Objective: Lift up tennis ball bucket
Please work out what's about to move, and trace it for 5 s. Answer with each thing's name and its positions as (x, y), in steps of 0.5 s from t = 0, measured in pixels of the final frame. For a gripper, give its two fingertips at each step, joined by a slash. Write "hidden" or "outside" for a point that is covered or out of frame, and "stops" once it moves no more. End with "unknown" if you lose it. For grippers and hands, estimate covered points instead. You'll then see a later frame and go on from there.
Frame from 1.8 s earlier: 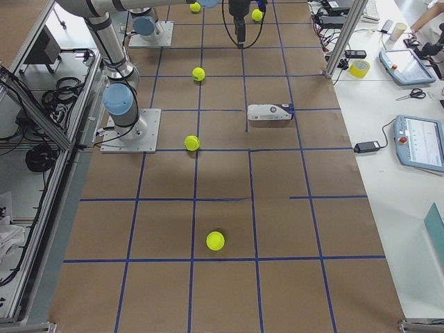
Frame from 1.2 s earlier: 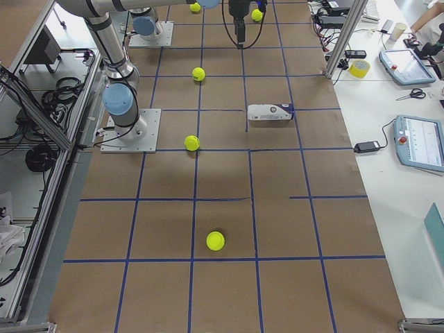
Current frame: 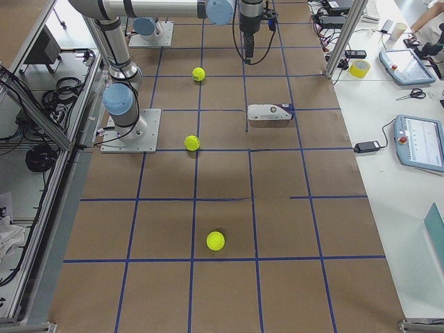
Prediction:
white tennis ball can: (270, 112) (270, 112) (270, 112) (270, 112) (270, 112) (270, 112) (270, 112) (272, 111) (273, 96) (269, 75) (263, 53)
robot's right gripper: (246, 50)/(247, 63) (262, 75)/(263, 89) (271, 95)/(272, 109) (271, 103)/(272, 117) (270, 107)/(271, 120) (268, 109)/(268, 122) (267, 110)/(268, 122) (268, 111)/(269, 119) (271, 97)/(272, 105) (268, 70)/(271, 77) (260, 55)/(263, 63)

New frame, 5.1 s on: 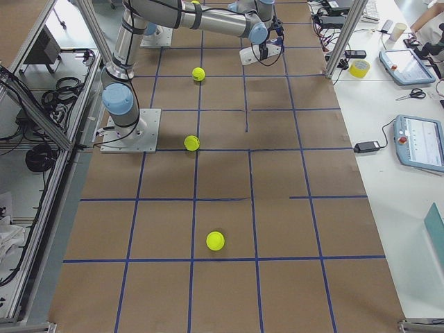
white tennis ball can: (262, 51) (258, 49) (254, 46) (252, 46) (251, 48) (250, 50) (249, 54) stops
robot's right gripper: (258, 54)/(261, 62) (254, 51)/(260, 59) (249, 48)/(259, 53) (246, 49)/(257, 50) (246, 50)/(257, 50) (243, 54)/(256, 53) (242, 56)/(256, 55) (241, 56)/(256, 55) (241, 47)/(257, 46) (244, 38)/(261, 40) (244, 37)/(261, 44)

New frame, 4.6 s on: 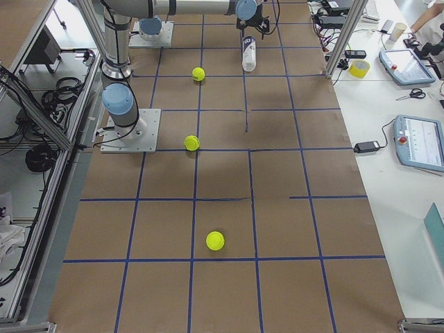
white tennis ball can: (249, 54) (249, 54) (249, 54) (249, 54) (249, 54) (249, 54) (249, 54) (249, 54) (250, 54) (256, 46) (261, 38)
robot's left gripper: outside outside (245, 4)/(247, 5) (248, 21)/(248, 20) (248, 31)/(248, 29) (249, 35)/(249, 34) (249, 41)/(249, 39) (248, 43)/(249, 41) (249, 43)/(250, 43) (255, 36)/(256, 36) (264, 26)/(264, 26)
robot's right gripper: (244, 37)/(262, 39) (244, 37)/(261, 45) (246, 41)/(258, 52) (244, 45)/(248, 57) (240, 47)/(239, 60) stops

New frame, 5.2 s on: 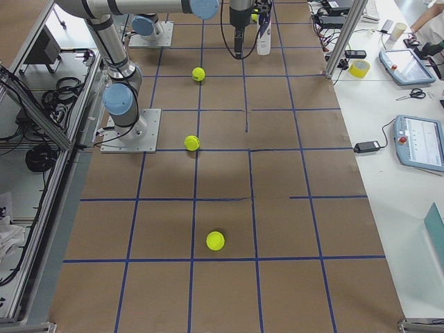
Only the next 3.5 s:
robot's left gripper: (266, 23)/(266, 23) (267, 23)/(267, 23) (267, 29)/(267, 29) (265, 33)/(265, 33) (265, 22)/(264, 30) (262, 1)/(262, 10) outside outside

